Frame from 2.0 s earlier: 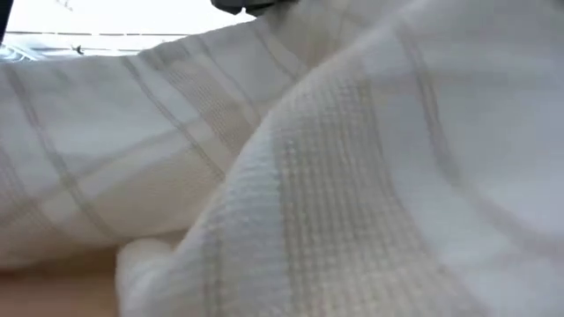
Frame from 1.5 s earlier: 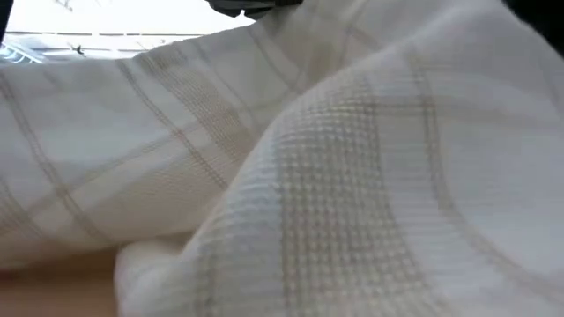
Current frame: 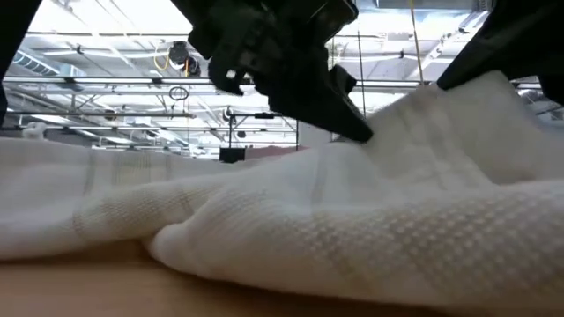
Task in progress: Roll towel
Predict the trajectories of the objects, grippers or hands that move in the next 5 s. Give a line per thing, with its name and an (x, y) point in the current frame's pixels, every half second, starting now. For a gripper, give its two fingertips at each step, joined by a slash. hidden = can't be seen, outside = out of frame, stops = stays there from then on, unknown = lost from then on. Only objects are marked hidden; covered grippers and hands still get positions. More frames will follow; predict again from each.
cream plaid towel: (317, 204) (317, 207) (317, 207) (320, 203) (320, 202) (320, 201) (320, 201) (319, 198) (314, 176) (309, 154) (276, 160)
robot's left gripper: (369, 136)/(365, 135) (394, 115)/(386, 106) (389, 171)/(383, 170) (424, 115)/(423, 115) (424, 117)/(424, 117) (422, 104)/(422, 104) (420, 107)/(420, 107) (417, 109)/(417, 109) (395, 130)/(395, 130) (345, 54)/(345, 54) outside
robot's right gripper: (443, 90)/(443, 90) (454, 93)/(454, 93) (457, 99)/(457, 99) (452, 85)/(454, 88) (447, 79)/(450, 86) (450, 79)/(459, 103) (474, 102)/(476, 124) (463, 119)/(463, 121) (511, 121)/(511, 123) (460, 52)/(460, 52) (419, 11)/(419, 11)

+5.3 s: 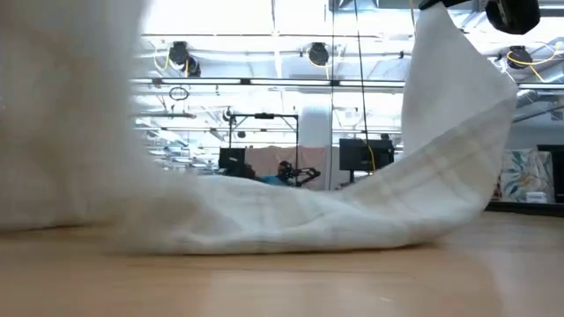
cream plaid towel: (251, 167) (273, 181) (278, 183) (254, 184) (230, 185) (219, 186) (219, 186) (219, 186) (219, 186) stops
robot's left gripper: outside (245, 16)/outside (282, 174)/(283, 173) (244, 207)/(243, 206) (198, 207)/(198, 207) (132, 148)/(133, 144) (250, 155)/(255, 152) (252, 194)/(259, 193) (253, 201)/(254, 201) (245, 205)/(251, 206) (251, 180)/(251, 180)
robot's right gripper: (423, 10)/(423, 10) (454, 10)/(454, 10) (449, 31)/(449, 31) (418, 43)/(418, 44) (407, 48)/(407, 48) (396, 71)/(396, 71) (400, 73)/(400, 73) (397, 70)/(397, 70) (394, 69)/(394, 69) (389, 66)/(389, 66) (379, 70)/(379, 70)

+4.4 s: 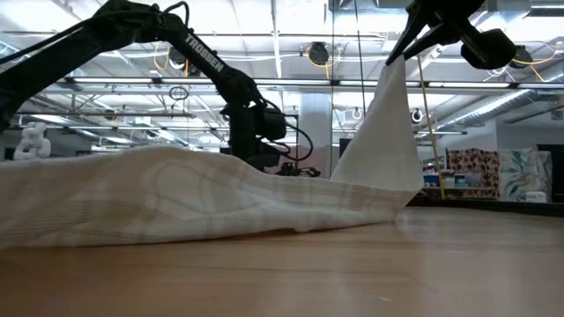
cream plaid towel: (220, 186) (223, 186) (232, 183) (269, 167) (301, 157) (316, 169) (328, 175) stops
robot's left gripper: (242, 205)/(248, 205) (250, 199)/(250, 199) (257, 95)/(257, 95) (248, 38)/(248, 38) (234, 74)/(234, 74) (284, 86)/(284, 86) (203, 150)/(210, 143) (196, 191)/(205, 188) (202, 195)/(202, 195) (196, 199)/(204, 201) (188, 203)/(190, 203)
robot's right gripper: (389, 66)/(389, 66) (382, 70)/(382, 70) (363, 50)/(363, 50) (390, 7)/(390, 7) (363, 14)/(363, 14) (393, 29)/(393, 29) (397, 38)/(397, 38) stops

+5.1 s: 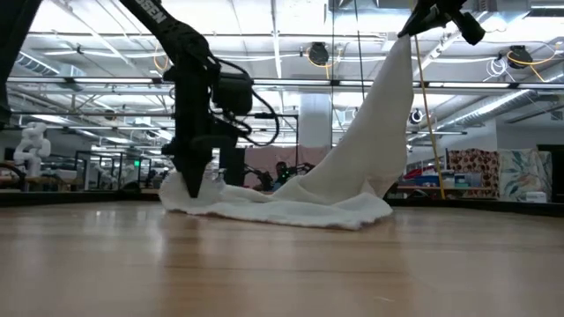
cream plaid towel: (323, 173) (324, 173) (323, 173) (321, 172) (326, 172) (328, 172) (337, 186) (368, 201) (375, 204) stops
robot's left gripper: (191, 196)/(192, 196) (186, 187)/(192, 187) (163, 195)/(164, 195) (127, 156)/(128, 157) (137, 153)/(148, 155) (131, 214)/(132, 215) (65, 215)/(68, 216) (132, 153)/(134, 151) (271, 130)/(281, 119) (305, 167)/(325, 147) (316, 187)/(338, 173)
robot's right gripper: (399, 37)/(399, 37) (409, 36)/(409, 36) (409, 37)/(409, 37) (420, 34)/(420, 34) (421, 30)/(421, 30) (407, 19)/(407, 19) (413, 21)/(413, 21) (408, 16)/(408, 16) stops

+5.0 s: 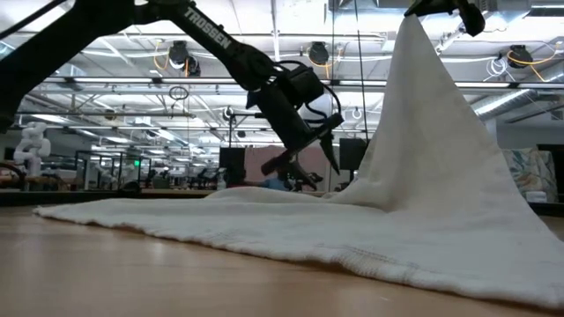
cream plaid towel: (375, 204) (375, 204) (376, 204) (372, 201) (366, 197) (331, 182) (317, 191) (314, 195) (314, 198) stops
robot's left gripper: (316, 187)/(338, 173) (322, 194)/(344, 181) (348, 198)/(357, 191) (337, 159)/(338, 158) (302, 118)/(303, 118) (273, 38)/(273, 38) (236, 74)/(236, 74) (205, 122)/(205, 122) (149, 172)/(150, 167) (163, 179)/(166, 175) (143, 199)/(152, 197)
robot's right gripper: (404, 17)/(404, 17) (403, 15)/(403, 15) (404, 12)/(404, 12) (406, 12)/(406, 12) (398, 17)/(398, 17) (379, 16)/(379, 16) (361, 53)/(361, 53) (344, 71)/(344, 71) (340, 95)/(340, 95) stops

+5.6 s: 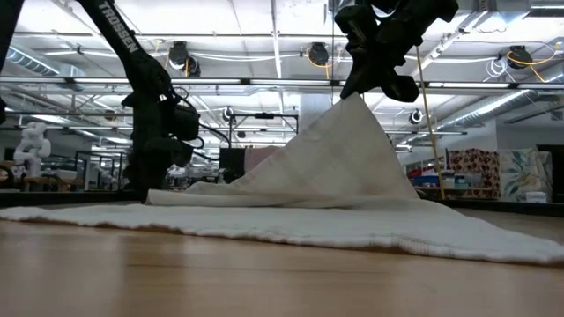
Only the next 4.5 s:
cream plaid towel: (314, 200) (313, 198) (312, 193) (312, 175) (309, 173) (306, 171) (299, 167) stops
robot's left gripper: (143, 207)/(150, 202) (150, 208)/(151, 206) (169, 163)/(169, 163) (231, 48)/(231, 48) (225, 82)/(225, 82) (221, 73)/(221, 73) (178, 73)/(178, 73) (160, 81)/(160, 81) (152, 77)/(152, 77) (168, 72)/(168, 72)
robot's right gripper: (342, 99)/(342, 99) (342, 99)/(342, 99) (350, 87)/(350, 87) (376, 25)/(376, 25) (390, 51)/(390, 51) (377, 40)/(377, 40) (392, 37)/(392, 37) (411, 45)/(411, 45) (432, 61)/(432, 61) (434, 44)/(434, 44)

